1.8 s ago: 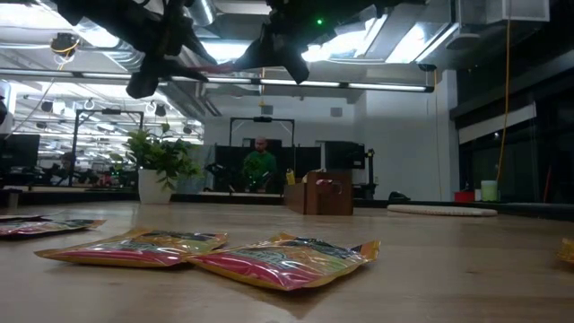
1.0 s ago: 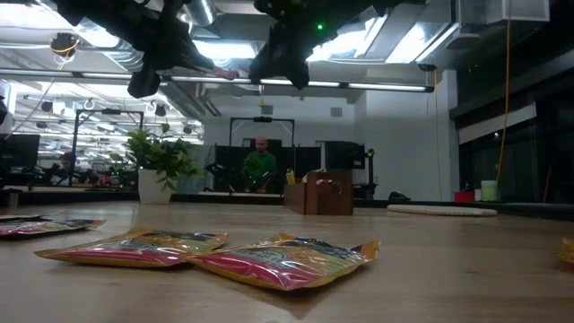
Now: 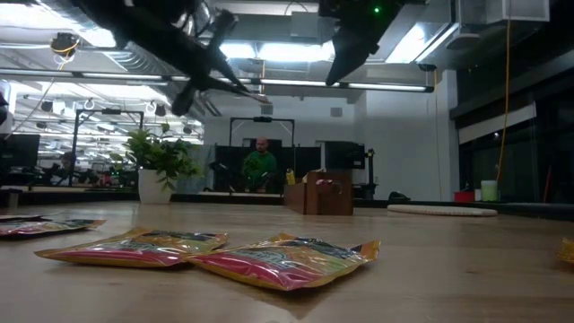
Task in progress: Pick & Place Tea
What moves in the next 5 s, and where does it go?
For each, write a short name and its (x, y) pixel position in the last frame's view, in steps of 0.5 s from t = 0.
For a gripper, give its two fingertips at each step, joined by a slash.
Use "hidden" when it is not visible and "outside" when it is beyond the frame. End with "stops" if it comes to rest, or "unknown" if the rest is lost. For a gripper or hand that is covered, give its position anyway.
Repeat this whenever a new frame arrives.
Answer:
pink tea packet: (254, 96) (287, 93) (287, 119) (292, 120) (302, 134) (303, 148) (301, 161) (300, 171) (302, 173) (302, 172) hidden
robot's left gripper: (248, 96)/(248, 96) (282, 92)/(283, 91) (285, 115)/(285, 115) (284, 111)/(284, 111) (298, 128)/(298, 128) (304, 154)/(304, 154) (296, 159)/(296, 159) (293, 165)/(293, 164) (299, 165)/(300, 165) (298, 165)/(302, 164) (313, 159)/(322, 154)
robot's right gripper: (328, 88)/(332, 85) (345, 94)/(347, 90) (362, 37)/(365, 39) (380, 29)/(383, 29) (385, 39)/(387, 39) (386, 42)/(387, 43) stops

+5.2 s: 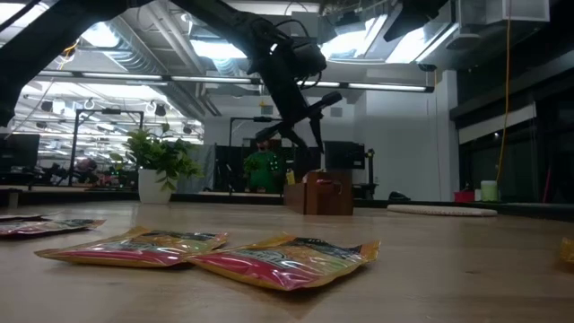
robot's left gripper: (314, 158)/(322, 153) (333, 121)/(342, 116) (315, 81)/(327, 75) (320, 33)/(332, 21) outside outside (107, 92)/(95, 82) (65, 95)/(50, 89) (16, 146)/outside (13, 164)/outside (61, 168)/(40, 161)
robot's right gripper: (386, 43)/(387, 44) (394, 40)/(391, 46) (397, 28)/(394, 38) (398, 18)/(395, 31) (401, 7)/(398, 22) (403, 1)/(401, 17) outside/(402, 15) outside/(385, 9) outside outside outside

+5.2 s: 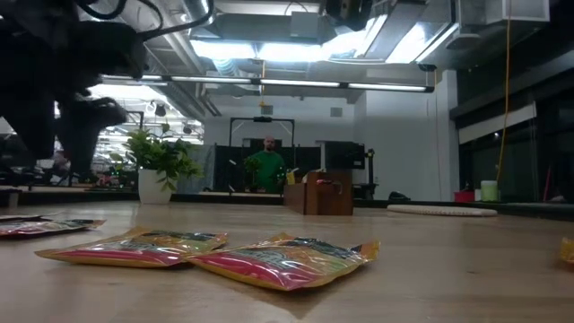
red and yellow tea packet: (13, 219) (13, 219) (13, 220) (14, 221) (20, 220) (43, 207) (133, 150) (225, 86) (291, 35) (302, 21) (304, 15)
red and yellow tea packet: (43, 227) (43, 227) (42, 224) (43, 222) (49, 225) (56, 227) (67, 225) (74, 224) stops
robot's left gripper: (81, 171)/(45, 157) (60, 200)/(1, 197) (64, 197)/(2, 199) (66, 219)/(2, 230) (55, 228)/(5, 237) (30, 229)/(29, 229) (119, 154)/(119, 154) (234, 99)/(234, 99) (300, 30)/(300, 30) (305, 19)/(305, 19) (311, 10)/(311, 10)
robot's right gripper: outside outside outside outside outside/(292, 0) outside/(291, 0) outside outside/(355, 13) outside/(340, 17) outside/(323, 15) outside/(322, 20)

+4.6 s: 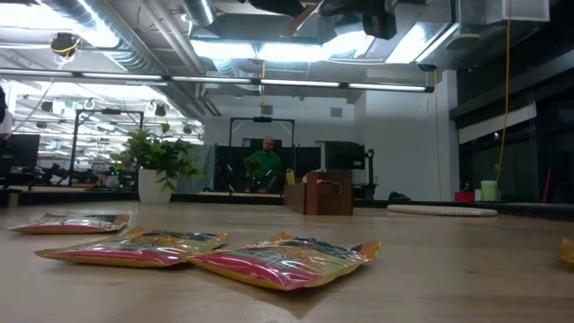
red and yellow tea packet: (302, 19) (305, 13) (306, 19) (321, 5) hidden hidden hidden (328, 22) (321, 72) (315, 113) (309, 141)
robot's left gripper: (306, 18)/(306, 18) (313, 6)/(313, 6) (308, 13)/(309, 13) outside outside outside outside (308, 17)/(308, 17) (310, 58)/(310, 58) (310, 113)/(310, 113) (304, 146)/(305, 146)
robot's right gripper: outside/(323, 16) (314, 2)/(320, 21) (317, 14)/(318, 15) (345, 10)/(345, 10) outside outside outside outside outside outside outside

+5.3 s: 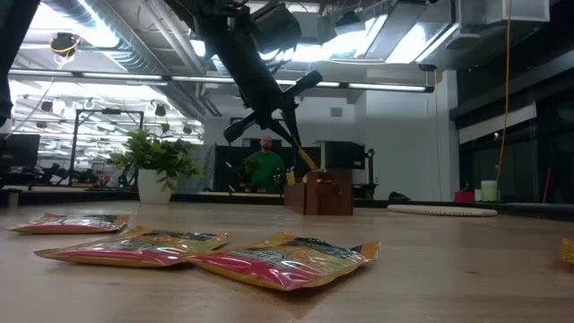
red and yellow tea packet: (306, 158) (307, 164) (309, 170) (308, 173) (305, 177) (305, 180) stops
robot's left gripper: (299, 148)/(299, 148) (303, 158)/(303, 157) (304, 162)/(305, 162) (306, 163)/(307, 162) (302, 165)/(311, 160) (303, 165)/(311, 159) (269, 165)/(278, 161) (264, 97)/(271, 90) (149, 82)/(149, 59) (63, 103)/(82, 92) (44, 164)/(68, 164)
robot's right gripper: outside outside outside outside outside outside outside outside outside outside/(378, 16) (371, 8)/(372, 25)

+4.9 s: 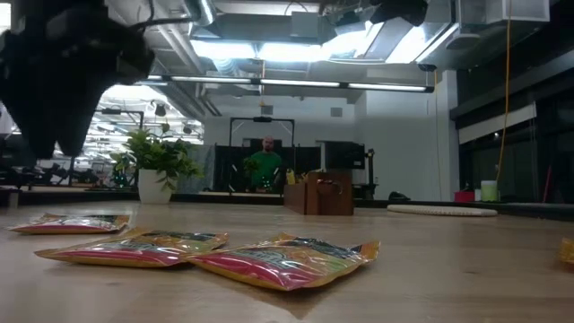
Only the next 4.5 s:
red and yellow tea packet: (74, 224) (74, 224) (74, 224) (72, 225) (69, 224) (65, 222) (66, 216) (108, 181) (224, 95) (281, 41)
robot's left gripper: (47, 154)/(72, 151) (36, 200)/(60, 206) (41, 206)/(65, 213) (50, 206)/(74, 213) (34, 215)/(57, 223) (34, 223)/(53, 227) (45, 226)/(45, 226) (81, 182)/(81, 182) (207, 106)/(207, 106) (279, 50)/(279, 50)
robot's right gripper: (371, 8)/(372, 25) (371, 7)/(372, 25) (370, 6)/(371, 24) (370, 6)/(371, 24) (370, 5)/(371, 23) (368, 3)/(369, 22) (368, 4)/(369, 22) (368, 4)/(369, 22) (368, 1)/(368, 20) outside

